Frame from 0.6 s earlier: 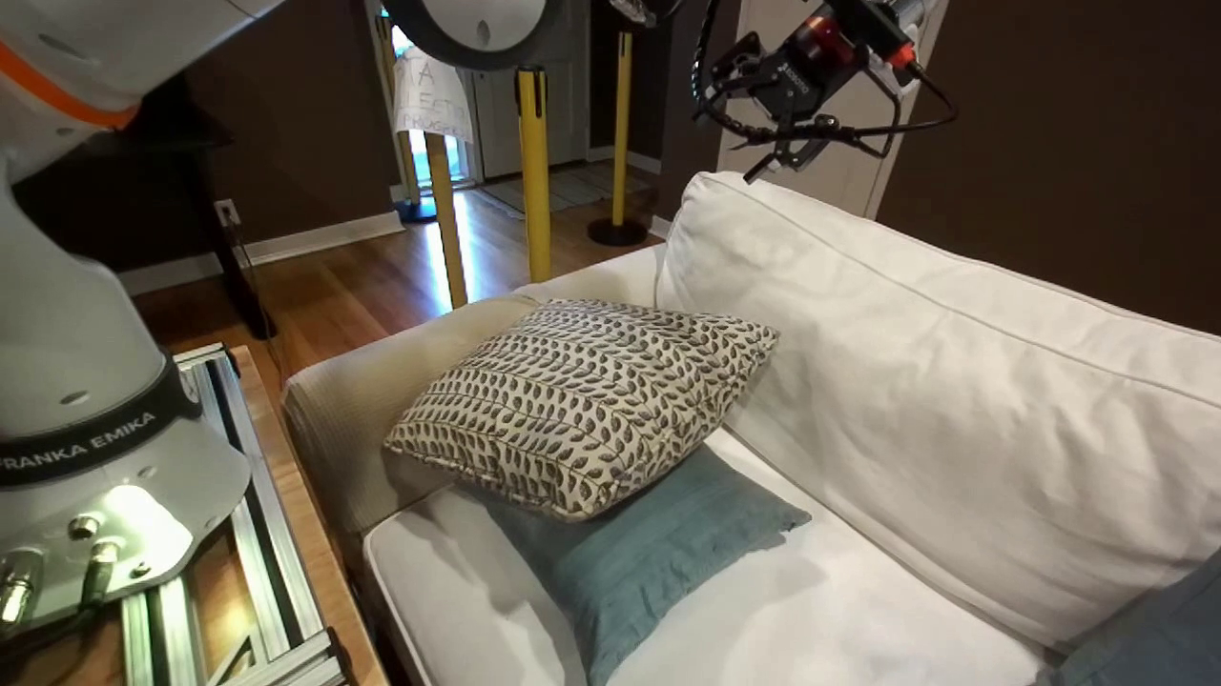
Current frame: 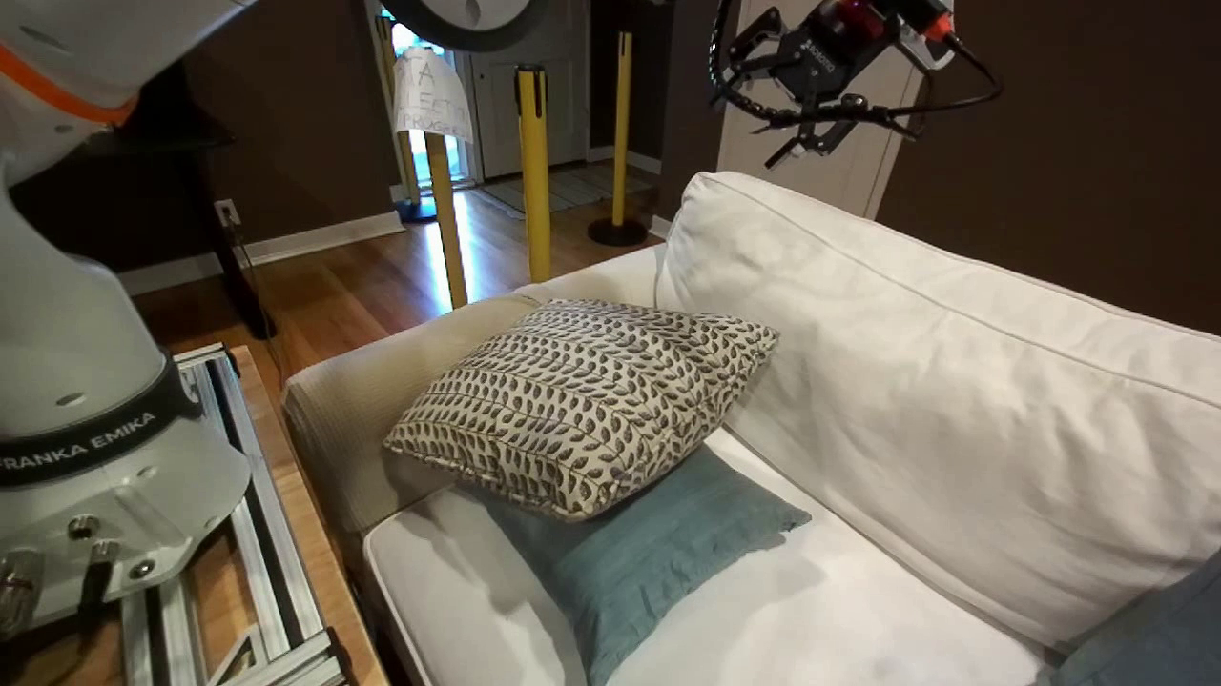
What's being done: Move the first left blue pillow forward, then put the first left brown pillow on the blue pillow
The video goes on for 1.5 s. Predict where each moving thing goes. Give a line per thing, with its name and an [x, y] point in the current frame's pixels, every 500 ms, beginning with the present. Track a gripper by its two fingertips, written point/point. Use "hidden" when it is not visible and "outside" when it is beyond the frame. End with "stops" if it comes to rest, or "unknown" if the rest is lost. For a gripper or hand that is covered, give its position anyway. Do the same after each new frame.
gripper: [767, 170]/[716, 114] [814, 154]/[753, 104] [897, 135]/[822, 103] [884, 128]/[815, 90]

